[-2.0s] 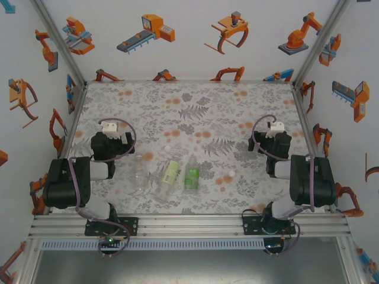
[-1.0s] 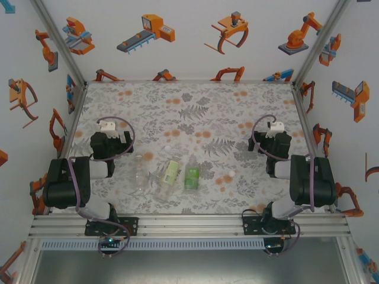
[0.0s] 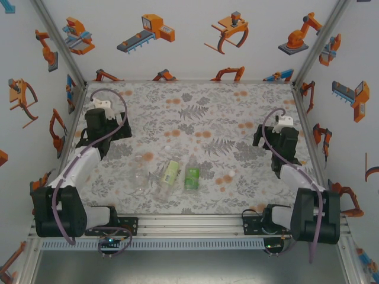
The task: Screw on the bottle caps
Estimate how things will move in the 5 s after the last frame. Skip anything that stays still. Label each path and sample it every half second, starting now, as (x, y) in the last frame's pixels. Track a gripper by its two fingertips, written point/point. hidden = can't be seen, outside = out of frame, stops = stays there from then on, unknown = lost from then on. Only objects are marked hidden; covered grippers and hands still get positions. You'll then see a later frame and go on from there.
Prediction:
clear unlabeled plastic bottle: (140, 174) (140, 174) (140, 174) (140, 174) (140, 174) (140, 173) (141, 171) (145, 161) (149, 152) (152, 147) (155, 149)
robot's left gripper: (109, 122)/(129, 120) (120, 150)/(140, 144) (127, 164)/(148, 158) (128, 173)/(148, 167) (132, 171)/(150, 166) (134, 171)/(148, 168) (137, 170)/(148, 168) (142, 154)/(154, 153) (144, 144)/(154, 146) (152, 140)/(159, 147) (158, 139)/(163, 149)
robot's right gripper: (259, 127)/(278, 129) (260, 137)/(278, 141) (258, 140)/(275, 145) (257, 142)/(273, 147) (257, 142)/(273, 147) (257, 144)/(273, 149) (257, 145)/(271, 149) (257, 147)/(269, 151) (254, 148)/(265, 152) (246, 146)/(256, 151) (234, 149)/(243, 153)

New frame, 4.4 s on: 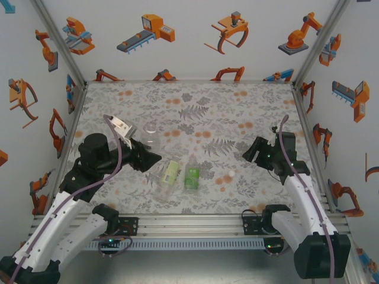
clear unlabeled plastic bottle: (152, 147) (154, 148) (156, 150) (154, 153) (150, 159) (146, 164) (145, 165) (145, 165) (144, 164) (146, 163) (150, 158)
white cap with blue top: (168, 149) (168, 149) (168, 149) (168, 149) (168, 149) (168, 149) (168, 149) (167, 149) (167, 149) (171, 147) (197, 149)
robot's left gripper: (151, 140)/(159, 147) (157, 139)/(163, 149) (158, 140)/(164, 150) (156, 143)/(162, 153) (150, 149)/(156, 159) (147, 153)/(153, 163) (145, 154)/(151, 165) (144, 154)/(151, 164) (144, 154)/(151, 164) (145, 154)/(152, 163) (150, 149)/(157, 157)
robot's right gripper: (249, 147)/(259, 151) (236, 148)/(246, 152) (227, 152)/(238, 154) (210, 141)/(221, 142) (175, 133)/(185, 132) (160, 136)/(170, 134) (158, 141)/(168, 139) (160, 141)/(167, 139) (161, 142)/(168, 140) (163, 141)/(169, 140) (191, 136)/(197, 135)

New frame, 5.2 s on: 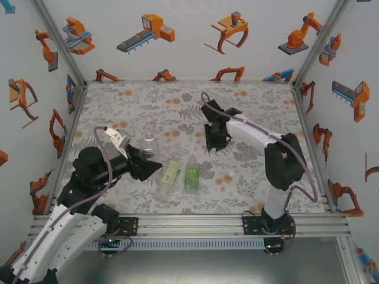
white cap with blue top: (213, 151) (220, 154) (223, 155) stops
robot's right gripper: (208, 141)/(215, 141) (220, 147)/(227, 147) stops

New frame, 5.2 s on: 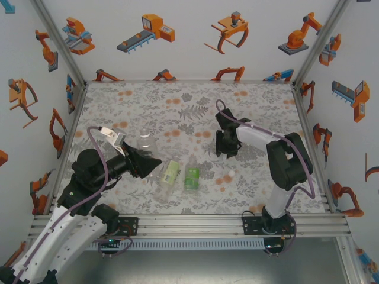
clear unlabeled plastic bottle: (149, 153) (149, 153) (149, 153) (148, 153) (147, 154) (148, 154) (153, 158) (161, 168) (167, 175) (170, 177) (170, 179)
white cap with blue top: (223, 155) (222, 157) (224, 155) (225, 155) (225, 155) (225, 155) (221, 148) (208, 149) (199, 157) (196, 164) (194, 167)
robot's left gripper: (149, 145)/(156, 151) (149, 145)/(156, 151) (149, 146)/(156, 151) (147, 146)/(154, 152) (147, 146)/(154, 152) (147, 146)/(154, 152) (152, 149)/(160, 156) (166, 159)/(169, 171) (179, 166)/(179, 179) (180, 168)/(181, 181) (181, 170)/(181, 184)
robot's right gripper: (219, 147)/(227, 148) (219, 147)/(222, 149) (227, 145)/(233, 149) (221, 147)/(229, 149) (221, 147)/(229, 148) (222, 147)/(228, 147) (218, 137)/(224, 137) (205, 136)/(209, 132) (196, 156)/(195, 146) (193, 165)/(192, 156) (192, 168)/(190, 159)

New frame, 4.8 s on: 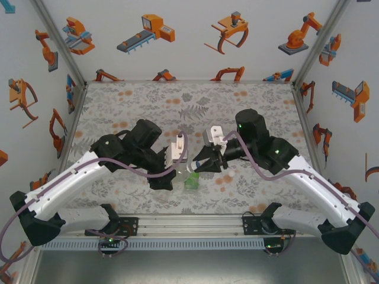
robot's left gripper: (181, 169)/(181, 183) (181, 171)/(181, 185) (180, 169)/(180, 183) (177, 169)/(178, 183) (179, 166)/(180, 180) (185, 162)/(185, 176) (185, 163)/(186, 177) (186, 165)/(186, 180) stops
robot's right gripper: (192, 167)/(190, 157) (191, 169)/(189, 160) (188, 163)/(188, 155) (187, 155)/(191, 157) (191, 154)/(196, 161) (190, 145)/(200, 151) (200, 156)/(205, 142) (201, 172)/(198, 154) (199, 171)/(196, 157) stops

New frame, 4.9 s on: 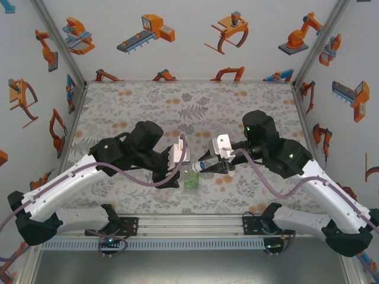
robot's right gripper: (198, 170)/(196, 160) (194, 161)/(195, 153) (196, 148)/(200, 151) (196, 144)/(204, 152) (199, 139)/(208, 136) (202, 165)/(201, 149) (196, 170)/(194, 156) (195, 167)/(194, 158) (196, 151)/(200, 151) (197, 151)/(203, 158) (198, 140)/(206, 140)

